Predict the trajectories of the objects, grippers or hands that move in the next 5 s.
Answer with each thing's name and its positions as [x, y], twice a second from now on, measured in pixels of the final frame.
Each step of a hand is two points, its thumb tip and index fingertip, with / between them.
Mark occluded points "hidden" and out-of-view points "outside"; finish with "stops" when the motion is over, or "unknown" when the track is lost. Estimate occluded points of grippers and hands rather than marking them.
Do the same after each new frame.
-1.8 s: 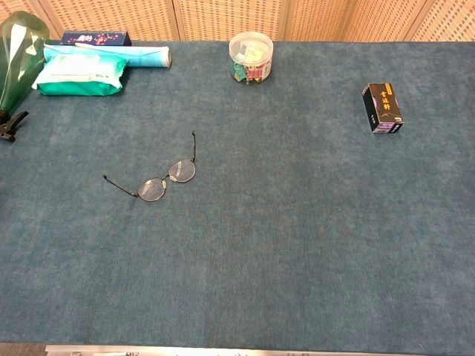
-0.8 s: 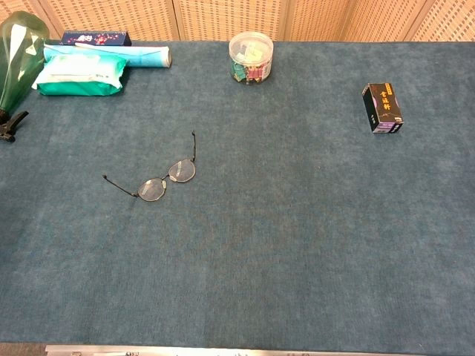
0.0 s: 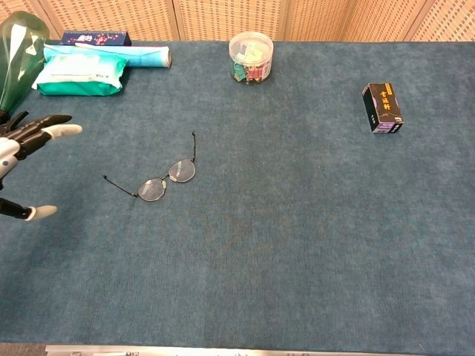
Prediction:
thin-framed eyeglasses: [161, 176] [161, 176] [161, 176] [161, 176] [161, 176] [161, 175] [155, 175] [150, 176] [149, 177] [150, 177] [154, 178]
white and black robot hand: [56, 209]/[81, 130] [91, 202]/[121, 123] [103, 194]/[129, 115] [117, 187]/[139, 108] [133, 183]/[154, 104] [125, 176]/[142, 99] [103, 165]/[116, 90] [88, 157]/[99, 83] [83, 155]/[92, 81] [94, 152]/[105, 79] [115, 157]/[129, 87]

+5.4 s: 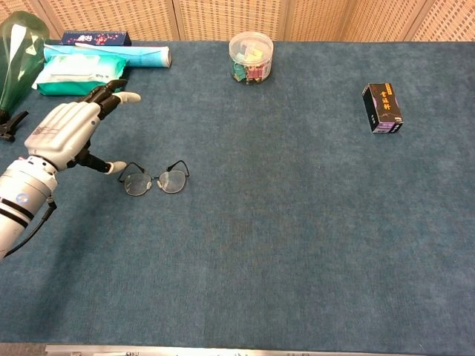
white and black robot hand: [125, 165]/[140, 98] [122, 169]/[137, 103] [121, 171]/[137, 107] [117, 165]/[133, 100] [121, 160]/[136, 93] [128, 162]/[143, 96] [136, 165]/[151, 101] [139, 171]/[154, 108] [137, 173]/[151, 111] [128, 167]/[141, 101] [125, 158]/[137, 83]

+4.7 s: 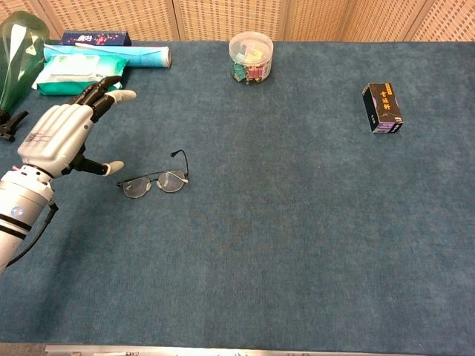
white and black robot hand: [122, 164]/[135, 95] [127, 154]/[139, 76] [147, 148]/[167, 66] [168, 151]/[197, 70] [186, 152]/[222, 72] [197, 152]/[234, 73] [190, 148]/[223, 72] [179, 155]/[207, 81] [170, 165]/[196, 94] [165, 176]/[189, 107] [164, 179]/[188, 110]

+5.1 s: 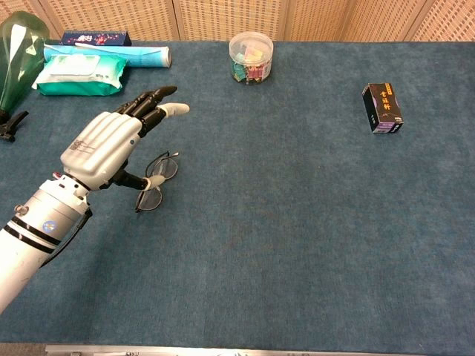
white and black robot hand: [163, 178]/[189, 108] [147, 168]/[173, 99] [142, 178]/[168, 111] [145, 166]/[169, 95] [151, 169]/[177, 96] [152, 175]/[177, 104] [151, 182]/[174, 113] [149, 189]/[171, 121] [148, 194]/[169, 128] [120, 185]/[141, 117] [68, 165]/[90, 90]

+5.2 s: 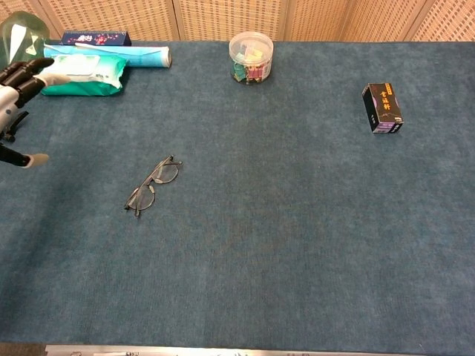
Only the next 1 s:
robot's left hand: [59, 115] outside outside

